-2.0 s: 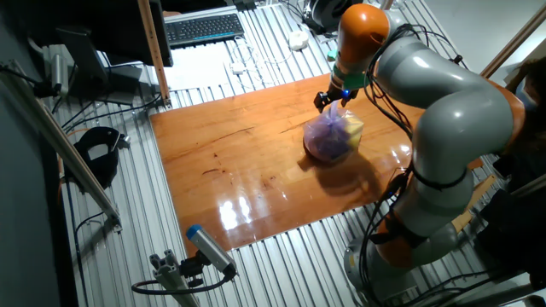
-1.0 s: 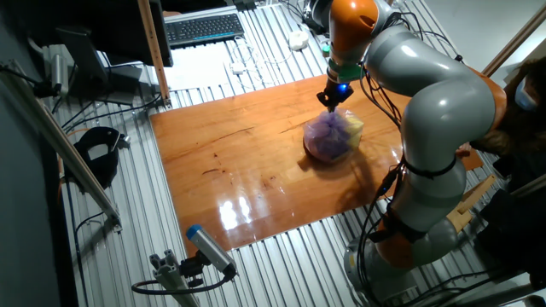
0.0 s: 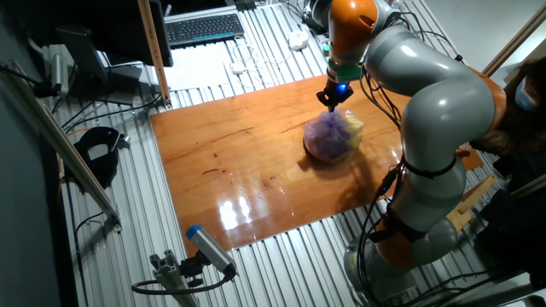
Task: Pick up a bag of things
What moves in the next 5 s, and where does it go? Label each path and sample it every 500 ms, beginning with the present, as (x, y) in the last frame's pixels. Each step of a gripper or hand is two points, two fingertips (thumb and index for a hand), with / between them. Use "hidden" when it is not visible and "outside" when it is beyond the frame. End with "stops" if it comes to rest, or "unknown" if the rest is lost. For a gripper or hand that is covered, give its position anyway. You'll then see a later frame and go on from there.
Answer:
purple plastic bag of items: (332, 136) (332, 136) (332, 136) (332, 136) (332, 136) (336, 130) (342, 122) (347, 116) (352, 113) (380, 119) (408, 125)
hand on the left: outside outside outside outside outside outside (365, 98)/(360, 97) (374, 97)/(368, 94) (381, 101)/(376, 97) outside outside
gripper: (330, 109)/(330, 109) (330, 109)/(330, 109) (330, 109)/(330, 109) (330, 109)/(330, 109) (330, 109)/(330, 109) (331, 109)/(331, 109) (330, 109)/(331, 109) (331, 108)/(342, 107) (338, 103)/(356, 101) (350, 96)/(368, 93) (362, 91)/(380, 87)

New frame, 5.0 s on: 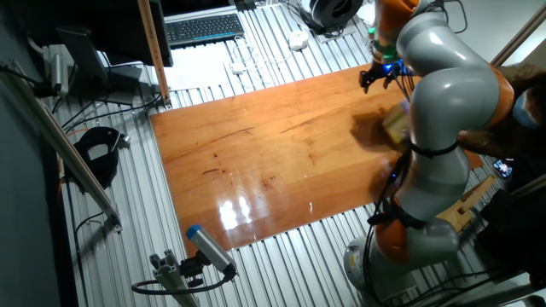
purple plastic bag of items: (408, 125) (409, 157) (405, 177) (383, 177) (347, 158) (346, 119) (346, 99) (347, 88) (353, 97) (365, 147) (367, 148)
hand on the left: outside (386, 168)/(380, 170) (384, 164)/(377, 162) (368, 146)/(360, 142) (352, 120)/(346, 119) outside outside outside outside (381, 159)/(375, 159) (386, 155)/(380, 157)
gripper: (362, 91)/(380, 87) (365, 94)/(382, 91) (355, 101)/(373, 99) (343, 97)/(361, 97) (336, 91)/(355, 91) (332, 100)/(350, 100) (339, 104)/(357, 104) (344, 97)/(362, 96) (347, 95)/(365, 94) (345, 102)/(363, 102) (342, 107)/(360, 107)

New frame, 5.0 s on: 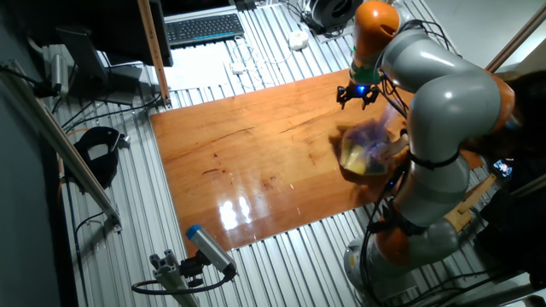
purple plastic bag of items: (367, 148) (358, 148) (351, 148) (342, 143) (333, 135) stops
hand on the left: (386, 155)/(380, 157) (374, 134)/(366, 133) (369, 125)/(361, 124) outside (359, 148)/(352, 153) outside (492, 133)/(486, 136) (506, 133)/(501, 136) (520, 134)/(515, 136) (508, 104)/(501, 103) outside
hand on the right: outside outside outside (448, 133)/(444, 140) (448, 133)/(444, 140) outside (518, 130)/(513, 138) (521, 135)/(515, 141) (524, 140)/(517, 145) (505, 113)/(498, 117) (501, 113)/(493, 118)
gripper: (342, 107)/(360, 107) (343, 107)/(361, 107) (331, 97)/(349, 98) (325, 91)/(343, 92) (319, 91)/(337, 92) (320, 102)/(343, 104) (319, 108)/(342, 110) (318, 113)/(340, 116) (318, 116)/(340, 119) (317, 119)/(338, 122) (320, 122)/(334, 124)

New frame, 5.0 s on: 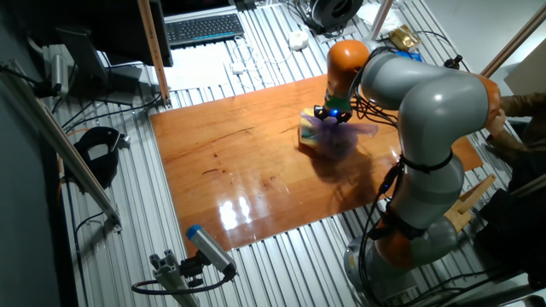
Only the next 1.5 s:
purple plastic bag of items: (330, 135) (330, 134) (331, 130) (336, 123)
hand on the right: (501, 113)/(493, 118) (497, 122)/(490, 124) (498, 126)/(491, 128) (498, 131)/(491, 134)
gripper: (321, 122)/(334, 124) (325, 121)/(330, 122) (329, 117)/(329, 117) (333, 111)/(333, 111)

